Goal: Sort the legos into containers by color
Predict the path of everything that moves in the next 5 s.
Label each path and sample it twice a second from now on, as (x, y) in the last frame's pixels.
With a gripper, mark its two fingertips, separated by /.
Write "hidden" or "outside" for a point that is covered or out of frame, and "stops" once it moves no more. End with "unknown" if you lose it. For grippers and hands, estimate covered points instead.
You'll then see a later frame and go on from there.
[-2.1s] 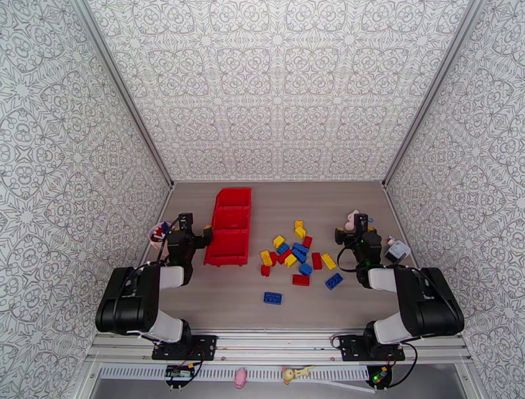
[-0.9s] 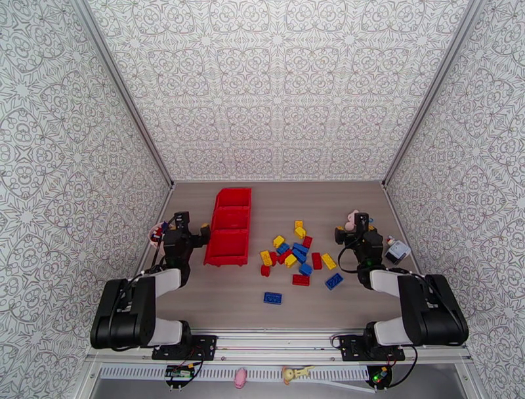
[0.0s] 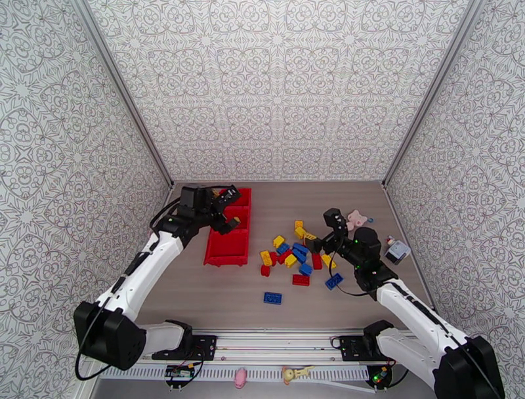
red three-compartment bin: (230, 227) (229, 227) (228, 229) (227, 231) (224, 228) (230, 220) (245, 214) (264, 207) (270, 205) stops
left gripper: (215, 193)/(237, 219) (229, 216)/(237, 235) (228, 219)/(233, 234) (227, 223)/(229, 232) (226, 222)/(229, 227) (235, 213)/(239, 216) (253, 206)/(257, 207) (264, 199)/(268, 202) (261, 193)/(278, 195) (258, 195)/(281, 201) (257, 201)/(281, 212)
right gripper: (305, 236)/(332, 222) (293, 249)/(317, 229) (292, 248)/(316, 229) (291, 248)/(314, 228) (292, 245)/(316, 226) (293, 243)/(316, 224) (295, 243)/(319, 226) (300, 243)/(325, 228) (305, 236)/(335, 227) (307, 225)/(330, 220) (307, 213)/(320, 210)

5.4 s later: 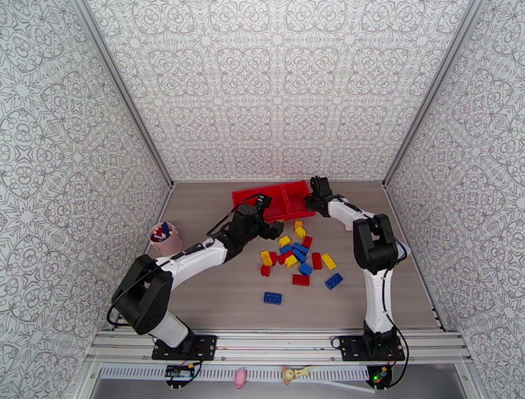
red three-compartment bin: (273, 203) (281, 211) (282, 208) stops
small yellow brick: (299, 224) (303, 232) (304, 234) (304, 234) (304, 234) (304, 234) (304, 234) hidden hidden (311, 207) (310, 206)
left gripper: (256, 206)/(281, 222) (258, 207)/(282, 222) (259, 207)/(284, 222) (259, 221)/(282, 240) (261, 232)/(281, 254) (263, 239)/(281, 260) (263, 239)/(281, 261) (262, 236)/(281, 257) (258, 225)/(278, 245) (258, 227)/(278, 248) (260, 233)/(279, 255)
right gripper: (308, 203)/(311, 202) (314, 217)/(317, 216) (313, 215)/(317, 214) (309, 216)/(323, 214) (303, 222)/(321, 219) (298, 232)/(311, 230) (300, 232)/(310, 230) (302, 227)/(310, 225) (305, 207)/(315, 205) (306, 210)/(320, 208) (311, 231)/(329, 228)

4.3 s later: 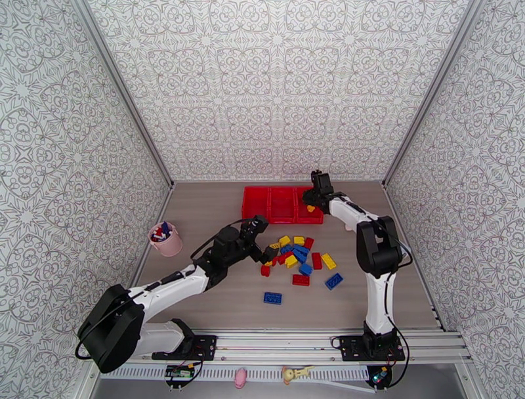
long yellow brick: (328, 261) (328, 261) (328, 261) (328, 261) (328, 260) (327, 256) hidden (310, 204) (307, 211) stops
left gripper: (258, 224)/(277, 245) (259, 231)/(279, 252) (261, 236)/(280, 258) (262, 237)/(281, 259) (262, 238)/(281, 260) (262, 239)/(281, 262) (263, 241)/(281, 263) (263, 241)/(281, 264) (259, 236)/(280, 255) (259, 253)/(277, 266) (260, 262)/(274, 270)
right gripper: (304, 201)/(317, 199) (309, 223)/(325, 220) (315, 244)/(333, 240) (322, 260)/(336, 255) (322, 260)/(334, 256) (322, 255)/(331, 253) (310, 213)/(319, 210) (306, 202)/(315, 200) (303, 203)/(322, 199) (303, 218)/(322, 205) (303, 224)/(322, 207)

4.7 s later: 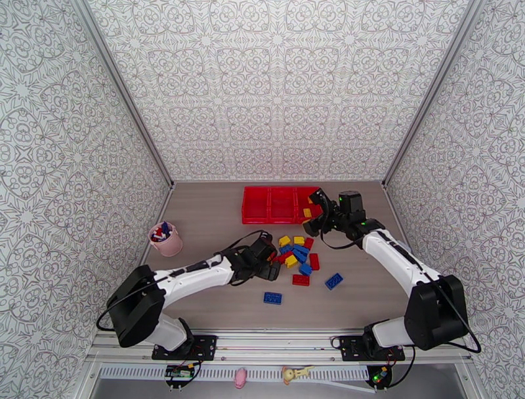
left gripper: (259, 260)/(276, 270) (260, 264)/(273, 271) (262, 267)/(270, 271) (262, 241)/(271, 244) (253, 203)/(261, 204) (252, 199)/(260, 201) (248, 201)/(264, 203) (249, 213)/(272, 223) (259, 231)/(279, 253) (261, 246)/(277, 269) (262, 255)/(276, 278)
right gripper: (304, 223)/(322, 207) (303, 224)/(322, 207) (302, 225)/(322, 208) (300, 226)/(319, 209) (285, 226)/(303, 206) (283, 224)/(302, 204) (288, 227)/(306, 208) (295, 235)/(311, 217) (300, 244)/(313, 227) (299, 253)/(309, 238) (298, 258)/(305, 248)

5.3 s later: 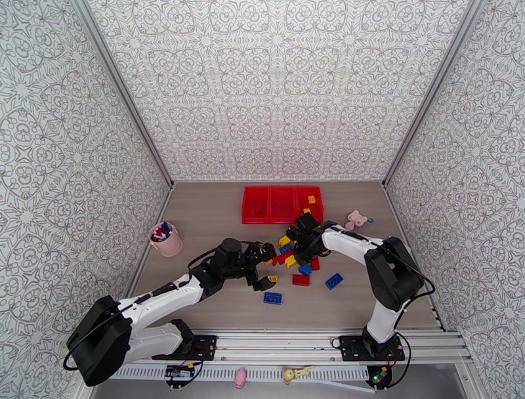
long blue brick: (299, 255) (298, 250) (292, 223) (283, 200) hidden (285, 203) (285, 203) (285, 203) (285, 203) (285, 203) hidden
left gripper: (262, 255)/(276, 278) (262, 254)/(276, 277) (259, 243)/(275, 264) (255, 235)/(273, 256) (258, 238)/(274, 260) (262, 243)/(272, 264) (264, 246)/(270, 265) (265, 248)/(269, 264) (265, 250)/(268, 262) (269, 242)/(272, 253) (279, 223)/(284, 231)
right gripper: (297, 258)/(304, 251) (296, 254)/(303, 248) (290, 227)/(297, 222) (281, 205)/(288, 200) (276, 203)/(292, 194) (288, 222)/(308, 207) (288, 229)/(308, 211) (289, 233)/(309, 214) (290, 234)/(310, 215) (294, 233)/(315, 215) (303, 230)/(326, 213)

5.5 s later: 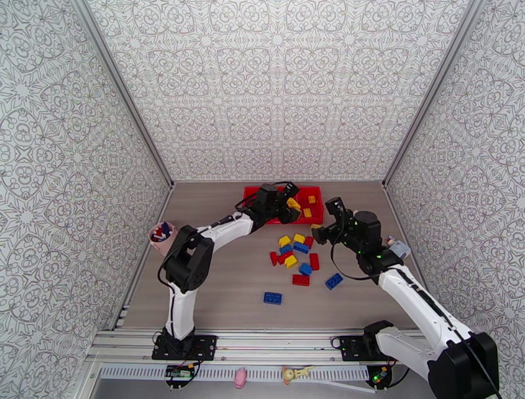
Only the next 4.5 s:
long yellow brick: (294, 205) (305, 194) (304, 207) (304, 212) (304, 212) (304, 212) (304, 212) (304, 212) (304, 212) hidden
left gripper: (290, 203)/(296, 210) (303, 191)/(308, 199) (299, 187)/(312, 200) (285, 186)/(304, 205) (272, 210)/(288, 231) (269, 218)/(284, 240) (269, 218)/(284, 241) (269, 219)/(283, 242) (266, 221)/(281, 244) (252, 222)/(271, 245)
right gripper: (312, 227)/(337, 211) (313, 227)/(339, 211) (315, 226)/(341, 212) (315, 225)/(345, 213) (315, 225)/(343, 222) (305, 239)/(323, 239) (304, 241)/(317, 242) (306, 240)/(316, 241) (308, 237)/(316, 239) (295, 222)/(304, 223)

